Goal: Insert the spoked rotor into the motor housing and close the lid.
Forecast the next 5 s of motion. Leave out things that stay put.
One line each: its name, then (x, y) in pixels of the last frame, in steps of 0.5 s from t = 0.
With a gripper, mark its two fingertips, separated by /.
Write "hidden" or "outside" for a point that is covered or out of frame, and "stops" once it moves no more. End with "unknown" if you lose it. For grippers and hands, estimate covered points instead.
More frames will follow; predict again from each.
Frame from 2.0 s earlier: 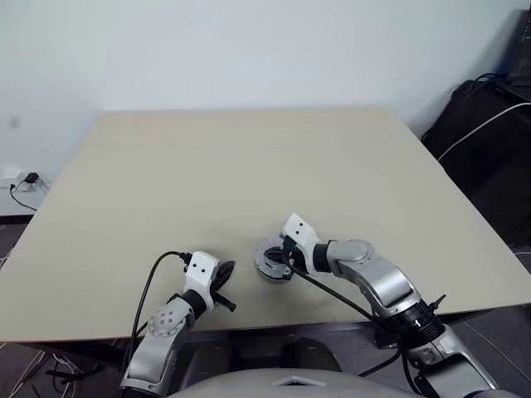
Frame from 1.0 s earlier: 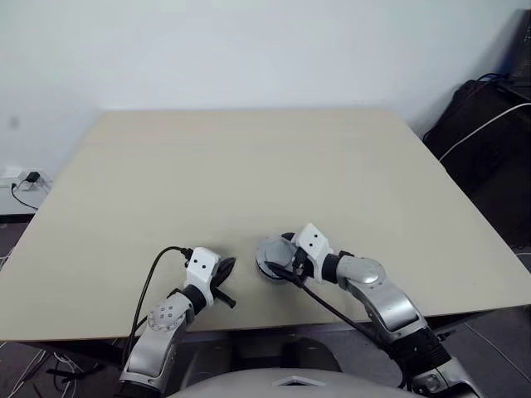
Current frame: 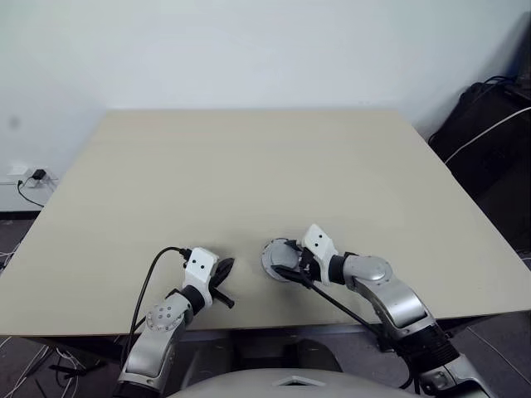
left gripper: (232, 258)/(235, 259) (232, 259)/(235, 260) (231, 260)/(233, 261) (239, 255)/(241, 256) (254, 247)/(256, 248) (269, 239)/(272, 240) (278, 245)/(282, 248) stops
right gripper: (270, 266)/(284, 242) (269, 263)/(282, 240) (269, 261)/(282, 239) (269, 261)/(283, 239) (269, 262)/(282, 239) (269, 263)/(281, 240) (271, 265)/(285, 241) (283, 268)/(301, 245) (296, 252)/(316, 244) (285, 245)/(290, 249) (284, 254)/(293, 263)

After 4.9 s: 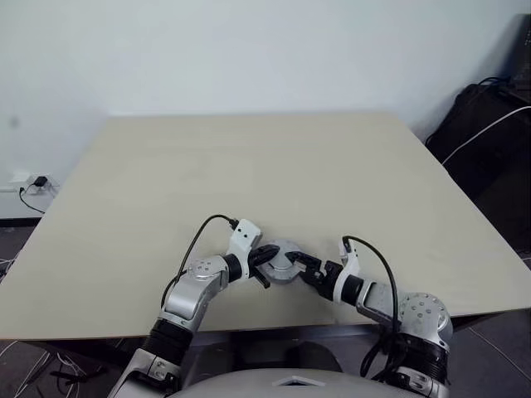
gray round lid: (282, 260) (280, 259) (275, 259) (273, 260) (269, 256) (263, 235) (256, 220) (247, 231) (242, 244) (239, 241) (217, 222)
gray motor housing: (282, 264) (280, 263) (275, 263) (273, 265) (269, 261) (263, 242) (256, 227) (247, 237) (242, 249) (239, 246) (217, 226)
left gripper: (277, 246)/(280, 249) (275, 245)/(278, 247) (275, 243)/(278, 245) (273, 242)/(276, 245) (254, 241)/(257, 244) (225, 244)/(226, 249) (229, 236)/(233, 250) (237, 228)/(238, 245) (240, 226)/(238, 244) (241, 226)/(237, 244) (217, 211)/(217, 226)
right gripper: (285, 254)/(293, 262) (283, 255)/(291, 265) (285, 259)/(291, 268) (282, 266)/(289, 274) (278, 262)/(284, 271) (274, 243)/(279, 253) (270, 228)/(274, 238) (262, 238)/(268, 247) (257, 249)/(264, 256) (256, 246)/(262, 253) (276, 250)/(301, 237)

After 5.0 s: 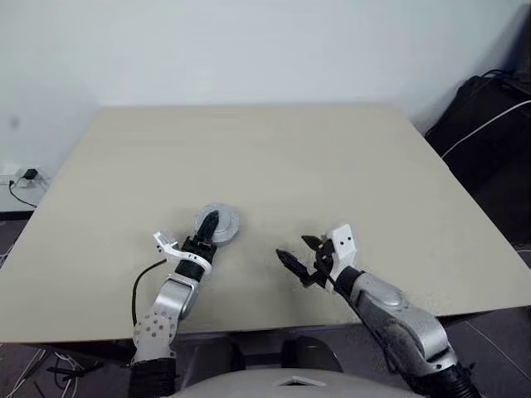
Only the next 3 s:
gray round lid: (217, 222) (211, 197) (215, 200) (208, 208) (206, 216) (210, 213) (214, 211)
gray motor housing: (217, 226) (211, 201) (215, 204) (208, 213) (206, 222) (210, 219) (214, 216)
left gripper: (217, 211)/(217, 226) (211, 186)/(211, 200) (215, 188)/(217, 199) (202, 202)/(215, 203) (169, 241)/(206, 241) stops
right gripper: (276, 250)/(301, 237) (289, 250)/(319, 235) (289, 252)/(318, 237) (288, 254)/(317, 239) (292, 253)/(322, 242) (306, 249)/(338, 243) (319, 245)/(351, 245)

